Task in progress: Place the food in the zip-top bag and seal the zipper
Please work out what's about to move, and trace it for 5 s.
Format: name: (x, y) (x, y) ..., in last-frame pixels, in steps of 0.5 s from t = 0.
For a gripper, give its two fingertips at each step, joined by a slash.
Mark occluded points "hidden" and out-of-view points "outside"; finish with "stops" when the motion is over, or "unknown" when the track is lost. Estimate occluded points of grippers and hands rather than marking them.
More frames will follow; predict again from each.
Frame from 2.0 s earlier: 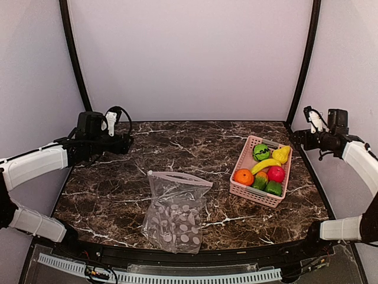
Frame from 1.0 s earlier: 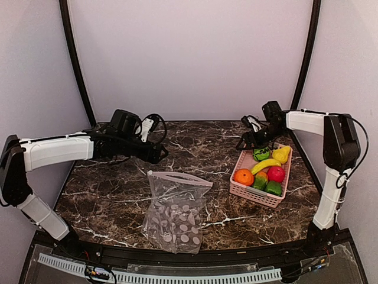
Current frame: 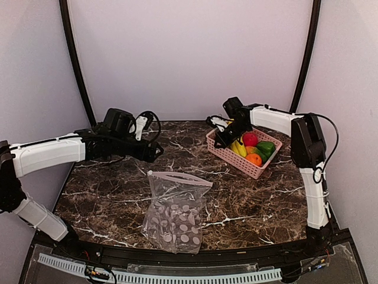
clear zip-top bag: (176, 211) (176, 211) (176, 211) (176, 211) (176, 211) (176, 210) (176, 210) (176, 211) (175, 205) (172, 193) (171, 187)
orange: (253, 160) (263, 160) stops
robot's left gripper: (146, 145)/(163, 151) (138, 157)/(156, 162) (134, 193)/(151, 191) (146, 201)/(160, 198) (148, 198)/(161, 195) (142, 184)/(158, 184) (141, 179)/(157, 180) (142, 169)/(158, 172) (147, 140)/(163, 144) (154, 137)/(165, 142) (153, 138)/(161, 144)
robot's right gripper: (216, 147)/(217, 146) (223, 149)/(228, 142) (190, 153)/(192, 149) (188, 166)/(189, 165) (187, 178)/(188, 178) (190, 179)/(192, 177) (192, 173)/(194, 170) (194, 179)/(197, 177) (192, 164)/(192, 164) (184, 156)/(184, 155) (183, 146)/(183, 146)

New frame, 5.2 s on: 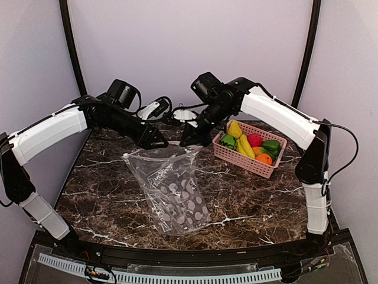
clear zip-top bag: (171, 186) (161, 167) (151, 151) (151, 149) (154, 148) (158, 155) (144, 131) (144, 139) (150, 139) (153, 135) (154, 135)
robot's left gripper: (161, 139)/(167, 145) (163, 141)/(163, 142) (146, 118)/(146, 118) (155, 124)/(156, 124) (157, 124)/(157, 124) (147, 115)/(148, 115) (138, 103)/(139, 104) (145, 134)/(145, 134) (153, 129)/(153, 129) (157, 126)/(157, 126) (157, 125)/(157, 125)
robot's right gripper: (181, 146)/(181, 146) (182, 142)/(183, 135) (187, 122)/(187, 112) (166, 144)/(164, 131) (160, 142)/(159, 139) (154, 137)/(154, 137) (157, 131)/(154, 106) (222, 125)/(230, 112) (225, 138)/(234, 134) (226, 140)/(236, 137) (224, 143)/(234, 140)

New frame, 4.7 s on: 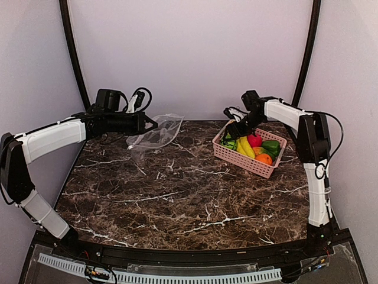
clear zip-top bag: (154, 135) (154, 135) (155, 134) (159, 134) (162, 136) (162, 134) (161, 135) (162, 136) (160, 136) (166, 140) (154, 131)
green toy watermelon: (228, 143) (228, 142) (231, 117) (197, 106) (177, 115) (173, 124) (166, 142) (167, 143) (170, 146) (189, 157) (171, 143)
robot's left gripper: (157, 126)/(157, 126) (157, 125)/(157, 125) (158, 124)/(158, 124) (162, 125)/(162, 125) (165, 117)/(165, 116) (163, 115)/(163, 115) (165, 117)/(165, 117) (166, 119)/(166, 119) (162, 114)/(163, 114) (147, 102)/(148, 102) (149, 99)/(150, 100)
robot's right gripper: (224, 140)/(235, 137) (225, 142)/(234, 140) (230, 116)/(239, 112) (194, 102)/(197, 97) (175, 117)/(180, 110) (172, 126)/(180, 116) (176, 129)/(179, 113) (171, 151)/(169, 132) (171, 135)/(171, 135) (162, 114)/(162, 114) (163, 126)/(163, 111)

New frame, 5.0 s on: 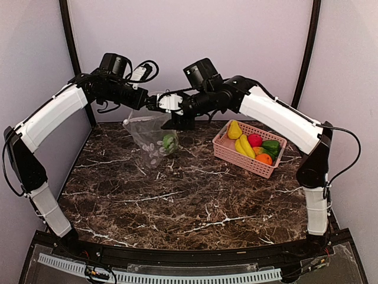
clear zip-top bag: (153, 130) (157, 135) (159, 135) (159, 135) (159, 135) (159, 136) (161, 135) (162, 138) (168, 138) (174, 142) (178, 148)
green toy watermelon: (169, 142) (164, 144) (166, 145) (166, 145) (166, 145) (166, 145) (166, 144) (173, 149) (178, 150) (185, 153) (179, 156)
yellow banana bunch: (245, 147) (245, 147) (245, 147) (245, 147) (245, 147) (249, 123) (220, 89) (196, 105) (194, 124) (195, 138) (196, 144)
robot's left gripper: (150, 101)/(150, 101) (159, 118)/(159, 118) (162, 114)/(162, 114) (161, 115)/(162, 115) (161, 115)/(162, 115) (161, 118)/(162, 118) (164, 116)/(164, 116) (162, 113)/(162, 113) (169, 116)/(169, 116) (177, 115)/(177, 115) (189, 126)/(189, 126)
robot's right gripper: (163, 128)/(164, 112) (218, 113)/(221, 103) (241, 141)/(248, 139) (242, 145)/(250, 143) (244, 145)/(248, 144) (249, 120)/(253, 119) (225, 87)/(226, 85) (201, 101)/(200, 101) (200, 118)/(198, 122) (197, 130)/(198, 135) (200, 130)/(202, 140)

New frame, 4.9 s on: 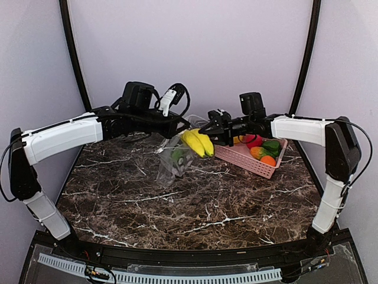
clear zip-top bag: (178, 149) (179, 148) (172, 141) (163, 135) (168, 141) stops
green toy watermelon: (179, 156) (179, 156) (175, 153) (169, 149) (172, 151) stops
yellow banana bunch: (198, 143) (184, 153) (172, 152) (165, 148) (168, 154) stops
yellow pear: (234, 134) (234, 134) (234, 134) (234, 134) (234, 134) (234, 134) (234, 134) (234, 135) (234, 129) (232, 103) (202, 94)
robot's left gripper: (188, 125)/(189, 125) (186, 126)/(186, 126) (171, 119)/(171, 119) (159, 98)/(160, 98) (172, 116)/(172, 116) stops
robot's right gripper: (200, 132)/(201, 140) (204, 117)/(206, 137) (213, 101)/(216, 116) (240, 103)/(249, 105) (236, 119)/(244, 119) (236, 127)/(246, 129) (232, 131)/(242, 132) (229, 133)/(240, 133) (231, 135)/(240, 134) (231, 104)/(238, 103) (203, 94)/(205, 91)

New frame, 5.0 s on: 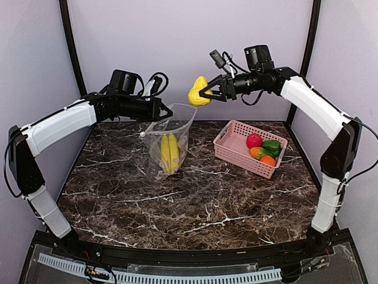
clear zip-top bag: (168, 140) (169, 140) (170, 140) (171, 142) (168, 142) (160, 137) (159, 134) stops
yellow pear: (200, 93) (185, 105) (175, 151) (173, 165) (167, 166) (153, 163) (150, 163) (153, 163) stops
robot's left gripper: (172, 114)/(172, 114) (173, 112)/(173, 112) (173, 109)/(174, 109) (174, 109)/(174, 109) (172, 113)/(172, 113) (154, 103)/(154, 103) (157, 106)/(157, 106) stops
robot's right gripper: (201, 94)/(203, 91) (184, 108)/(186, 104) (176, 120)/(180, 108) (182, 134)/(181, 118) (177, 124)/(177, 123) (168, 113)/(168, 109) (204, 105)/(207, 95) (244, 132)/(251, 127) (249, 141)/(260, 135) (249, 139)/(261, 134) (249, 142)/(261, 137)

